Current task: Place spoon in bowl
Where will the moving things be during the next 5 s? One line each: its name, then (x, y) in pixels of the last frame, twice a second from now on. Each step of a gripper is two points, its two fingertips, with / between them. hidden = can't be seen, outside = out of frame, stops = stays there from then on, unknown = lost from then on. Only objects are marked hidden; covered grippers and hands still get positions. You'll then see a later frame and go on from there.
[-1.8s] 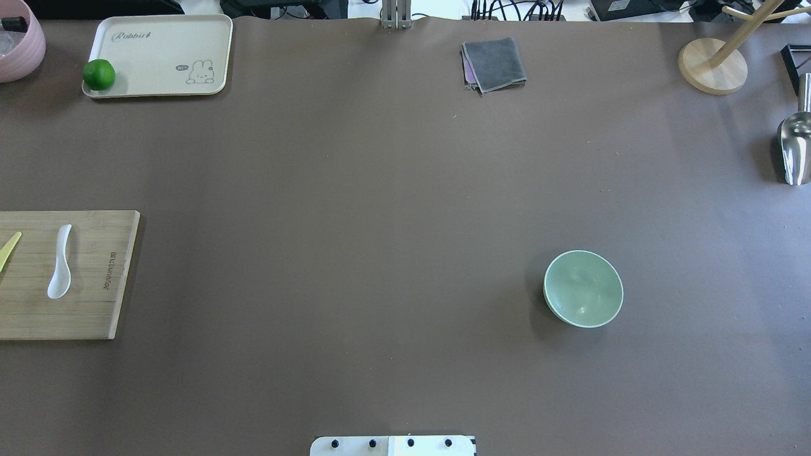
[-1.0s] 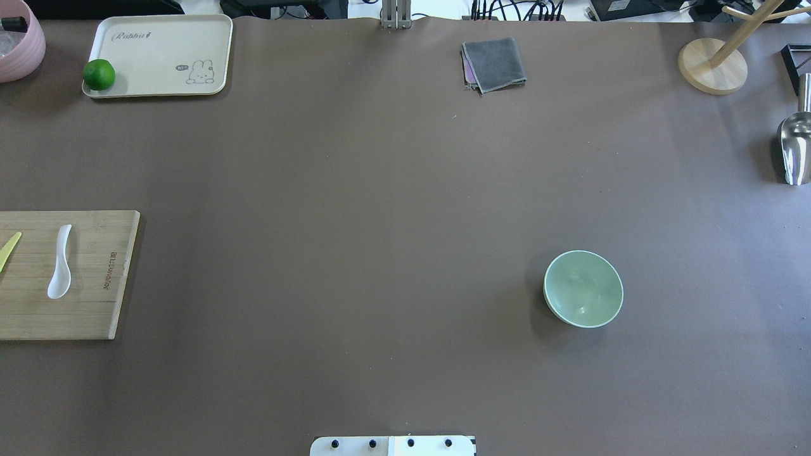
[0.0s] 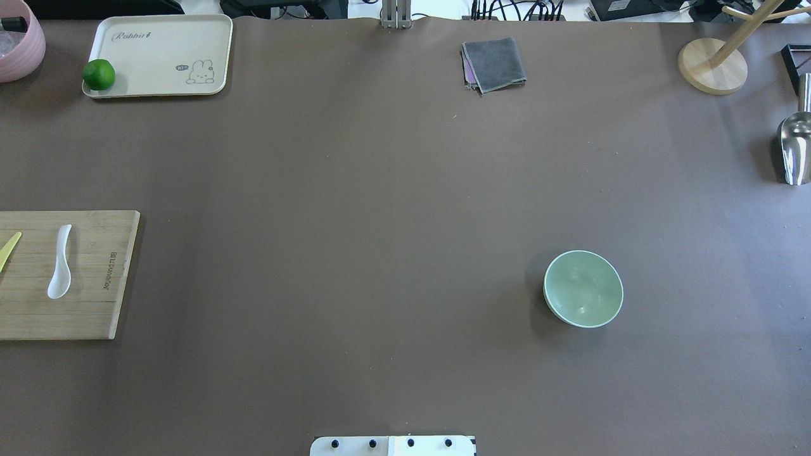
green bowl: (583, 289) (583, 289) (583, 289) (583, 289) (583, 289) (583, 289) (583, 289) (581, 288) (579, 288) (556, 289) (499, 292)
robot's left gripper: outside outside outside outside outside outside/(24, 189) (4, 193)/(47, 193) (8, 195)/(51, 195) (16, 197)/(59, 197) (38, 214)/(81, 211) (44, 232)/(82, 230)
robot's right gripper: outside outside outside outside (757, 202)/(800, 201) (688, 223)/(733, 224) (628, 255)/(673, 253) (604, 277)/(643, 274) (610, 283)/(621, 283) (599, 281)/(601, 281) (532, 280)/(534, 280)

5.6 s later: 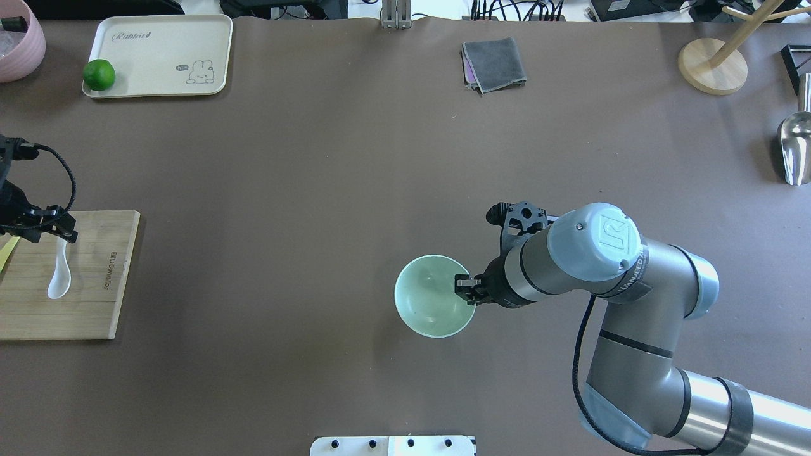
green bowl: (435, 295) (424, 299) (417, 301) stops
white spoon: (61, 265) (61, 265) (61, 265) (65, 262) (109, 259) (209, 256) (309, 253) (363, 263) (387, 280) (409, 296) (409, 296)
robot's left gripper: (55, 245)/(88, 244) (60, 252)/(88, 251) (68, 254)/(87, 253) (84, 251)/(92, 251) (118, 228)/(126, 227) (233, 211)/(240, 209) (343, 233)/(351, 230) (394, 266)/(406, 262) (348, 261)/(394, 251) (205, 223)/(255, 228) (45, 186)/(92, 203)
robot's right gripper: (478, 296)/(480, 296) (461, 301)/(463, 301) (456, 303)/(458, 303) (456, 303)/(458, 303) (445, 296)/(472, 299) (463, 271)/(511, 278) (531, 244)/(579, 251) (580, 243)/(629, 248) (607, 233)/(657, 239) (679, 224)/(729, 224) (741, 214)/(791, 210)

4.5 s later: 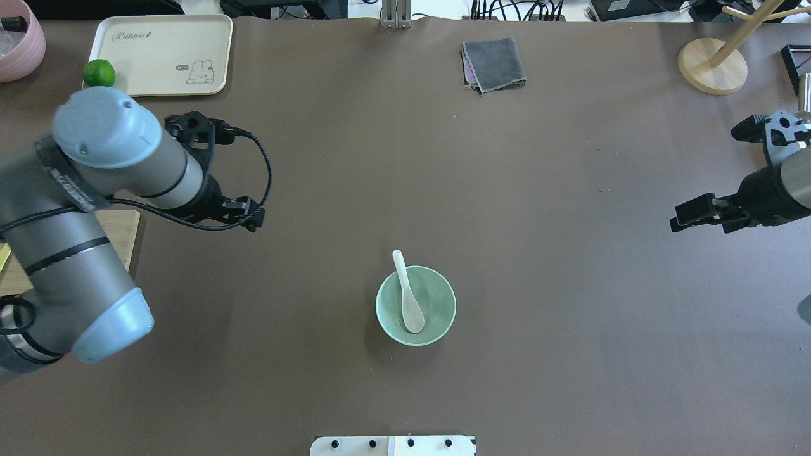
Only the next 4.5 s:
robot's left gripper: (220, 226)/(269, 230) (60, 189)/(107, 205) outside outside outside outside outside stops
robot's right gripper: (672, 225)/(721, 226) (736, 214)/(785, 211) (788, 206)/outside outside outside outside outside outside outside outside

